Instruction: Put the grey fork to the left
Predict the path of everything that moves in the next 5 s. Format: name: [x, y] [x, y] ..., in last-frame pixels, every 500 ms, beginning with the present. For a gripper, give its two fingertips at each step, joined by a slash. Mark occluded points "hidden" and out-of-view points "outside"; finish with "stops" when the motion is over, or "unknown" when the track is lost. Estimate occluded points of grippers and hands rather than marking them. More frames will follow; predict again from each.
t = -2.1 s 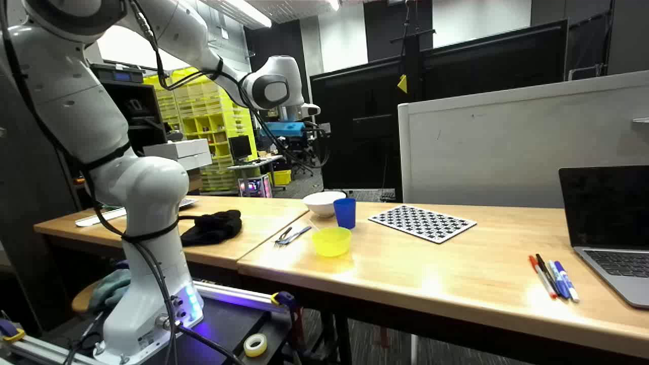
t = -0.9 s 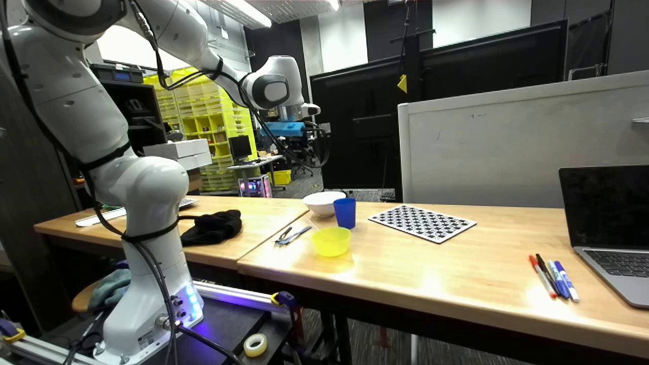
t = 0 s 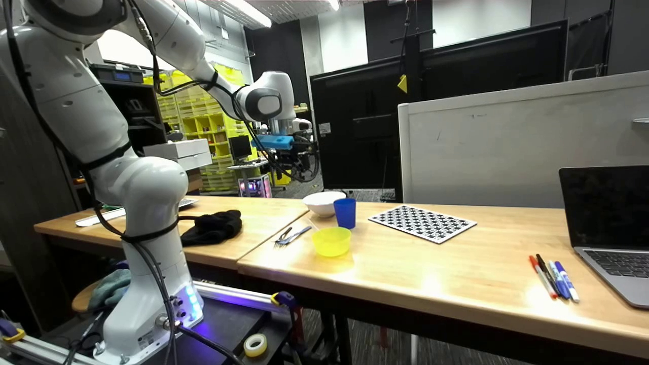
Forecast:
grey fork: [293, 237] [293, 237] [293, 237] [293, 237] [293, 237] [293, 237] [293, 237] [293, 236] [294, 233] [295, 223] [288, 202]
gripper: [302, 182]/[281, 179] [294, 200]/[276, 193] [295, 211]/[279, 203] [303, 219]/[287, 211] [305, 227]/[290, 219] [306, 235]/[291, 227] [306, 238]/[292, 230] [306, 237]/[299, 233] [304, 235]/[302, 234] [307, 220]/[305, 219] [301, 197]/[298, 197]

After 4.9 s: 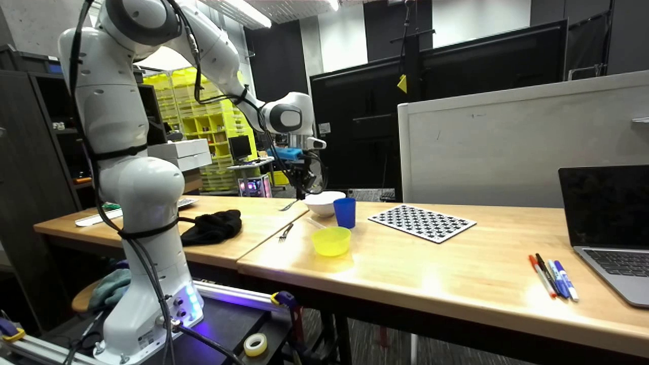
grey fork: [290, 204] [278, 191] [267, 189] [267, 193] [273, 200] [280, 205] [283, 208] [278, 207] [272, 209] [271, 212] [275, 214]
gripper: [302, 200]/[300, 199] [288, 184]/[286, 184] [275, 178]/[272, 177] [275, 188]/[272, 187] [280, 196]/[277, 195] [288, 201]/[285, 201] [289, 205]/[286, 206] [283, 203]/[280, 204] [277, 204]/[274, 205] stops

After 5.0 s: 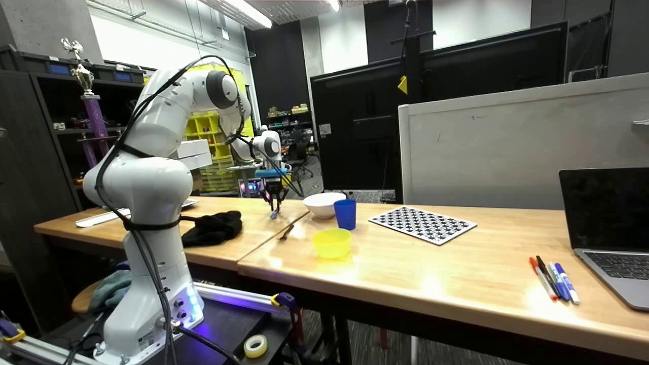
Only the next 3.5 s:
gripper: [278, 209]/[273, 210] [286, 207]/[272, 208] [295, 203]/[277, 205] [301, 196]/[283, 198] [307, 186]/[289, 189] [310, 170]/[291, 174] [307, 158]/[287, 161] [294, 156]/[276, 155]

